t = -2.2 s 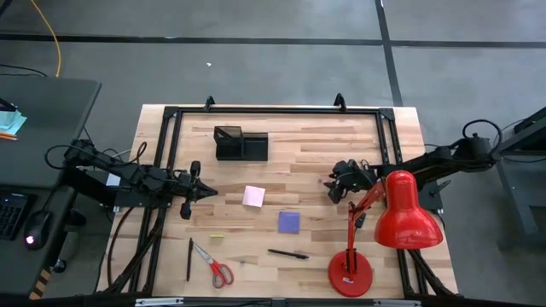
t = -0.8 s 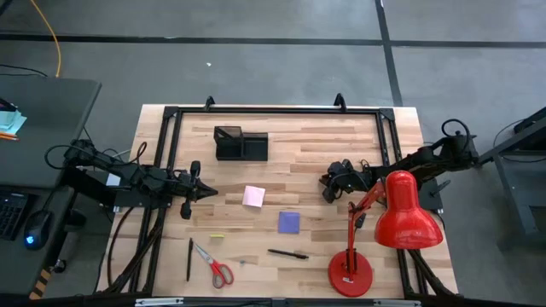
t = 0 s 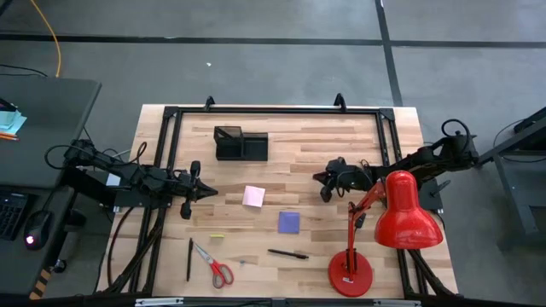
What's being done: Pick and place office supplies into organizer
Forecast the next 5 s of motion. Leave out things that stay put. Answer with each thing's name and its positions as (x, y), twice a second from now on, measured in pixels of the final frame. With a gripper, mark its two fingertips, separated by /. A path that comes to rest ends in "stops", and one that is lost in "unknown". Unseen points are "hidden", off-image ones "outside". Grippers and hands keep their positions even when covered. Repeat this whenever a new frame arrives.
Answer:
robot's right gripper: (313, 177)/(313, 177) (292, 171)/(292, 171) (264, 162)/(264, 162) (243, 158)/(243, 158) (230, 154)/(230, 154) (226, 149)/(226, 149) (228, 148)/(229, 145) (226, 155)/(227, 150) (226, 178)/(225, 173) (224, 192)/(224, 187) (233, 196)/(232, 191)

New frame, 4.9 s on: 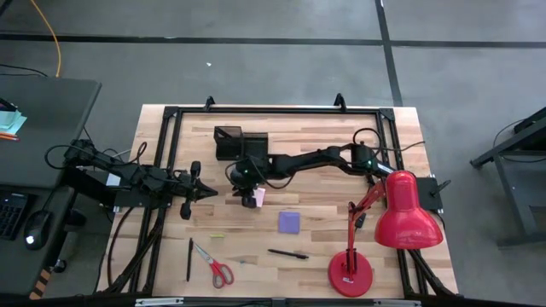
robot's right gripper: (234, 197)/(233, 192) (248, 184)/(248, 178) (261, 188)/(262, 183) (262, 194)/(264, 189) (254, 191)/(256, 185) (255, 194)/(257, 188) (258, 198)/(259, 192) (256, 202)/(258, 193) (257, 209)/(260, 193) (256, 207)/(260, 191) (252, 206)/(258, 188)

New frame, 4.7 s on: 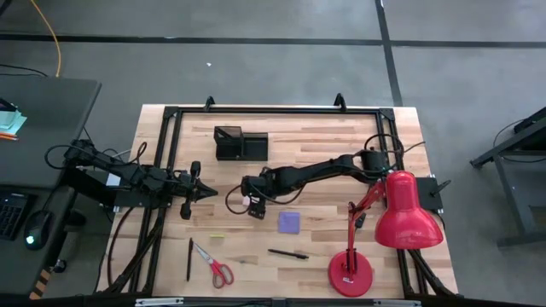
pink sticky note pad: (253, 196) (253, 196) (253, 196) (253, 196) (253, 195) (253, 193) (253, 190) (254, 187) (254, 175) (254, 158) (254, 147)
robot's right gripper: (252, 205)/(258, 189) (252, 208)/(258, 188) (253, 206)/(259, 187) (252, 207)/(259, 188) (253, 206)/(260, 190) (253, 204)/(260, 188) (253, 200)/(259, 183) (253, 195)/(259, 178) (254, 183)/(260, 167) (252, 166)/(258, 149) (254, 155)/(258, 139)

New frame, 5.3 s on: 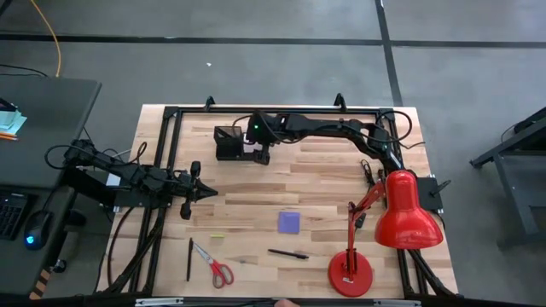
black desk organizer: (241, 145) (241, 145) (241, 145) (242, 145) (243, 145) (245, 146) (249, 151) stops
robot's right gripper: (254, 154)/(257, 137) (254, 154)/(257, 138) (253, 152)/(256, 135) (254, 154)/(257, 135) (262, 166)/(267, 147) (264, 174)/(268, 155) (263, 191)/(264, 173) (262, 194)/(262, 177) (264, 210)/(264, 192) (262, 202)/(266, 184) (265, 195)/(269, 177)

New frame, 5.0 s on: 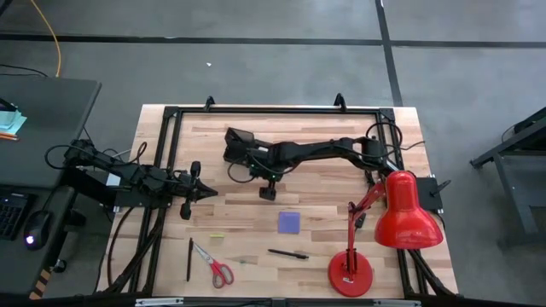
robot's right gripper: (265, 195)/(269, 177) (267, 186)/(272, 168) (250, 189)/(255, 171) (241, 194)/(247, 176) (238, 193)/(244, 174) (240, 193)/(243, 181) (230, 182)/(230, 181) (256, 175)/(256, 175) (303, 175)/(303, 175) (322, 174)/(322, 174) (335, 174)/(335, 174)

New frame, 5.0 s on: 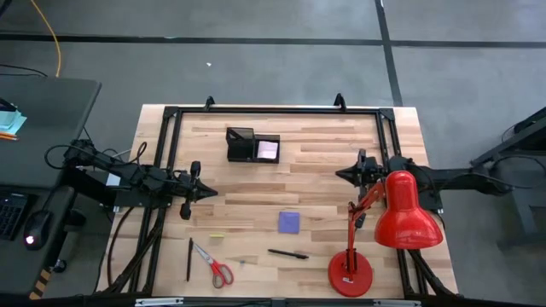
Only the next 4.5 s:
robot's left gripper: (218, 194)/(218, 194) (218, 194)/(218, 194) (218, 193)/(218, 193) (218, 193)/(218, 193) (216, 199)/(216, 199) (214, 190)/(214, 190) (210, 205)/(210, 205) (209, 218)/(209, 218) (213, 224)/(213, 224) (203, 235)/(203, 235)

